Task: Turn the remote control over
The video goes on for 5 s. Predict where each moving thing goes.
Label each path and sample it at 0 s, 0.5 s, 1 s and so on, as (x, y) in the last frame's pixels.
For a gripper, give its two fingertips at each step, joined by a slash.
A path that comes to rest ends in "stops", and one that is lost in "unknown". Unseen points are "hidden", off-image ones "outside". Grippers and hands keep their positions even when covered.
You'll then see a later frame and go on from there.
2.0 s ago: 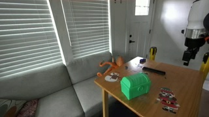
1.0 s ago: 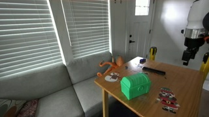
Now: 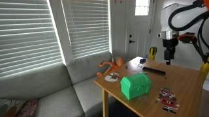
black remote control: (154, 71) (154, 71) (154, 71) (154, 71) (154, 71) (153, 71) (152, 70) (155, 68) (160, 66) (161, 65) (162, 64)
gripper: (172, 59)/(168, 64) (172, 64)/(169, 69) (171, 64)/(167, 69) (167, 67)/(163, 72) (165, 69)/(163, 74) (164, 71)/(163, 74) (162, 73)/(159, 74) (166, 72)/(163, 71) (175, 68)/(171, 67) (174, 68)/(170, 67) (175, 65)/(170, 62)

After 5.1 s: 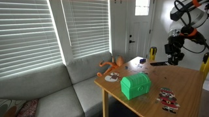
black remote control: (162, 64) (166, 63) (167, 63) (168, 63) (169, 65) (170, 67) (170, 69) (171, 68) (170, 67) (168, 66) (165, 68)
gripper: (176, 65)/(171, 62) (181, 62)/(175, 58) (180, 60)/(173, 57) (181, 59)/(174, 56) (182, 59)/(174, 57) (181, 59)/(172, 57) (179, 60)/(171, 58) (180, 60)/(171, 58) (180, 60)/(172, 58) (177, 58)/(169, 56) (173, 61)/(165, 59)

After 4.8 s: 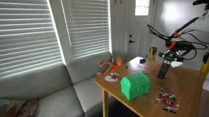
black remote control: (165, 68) (165, 69) (165, 69) (165, 69) (165, 70) (163, 76) stops
gripper: (174, 60)/(166, 58) (173, 61)/(165, 59) (173, 60)/(166, 59) (173, 60)/(166, 59) (173, 62)/(166, 61) (174, 65)/(167, 64) (174, 68)/(166, 67) (174, 66)/(160, 64) (171, 63)/(157, 60) (171, 62)/(158, 60) (174, 61)/(162, 60)

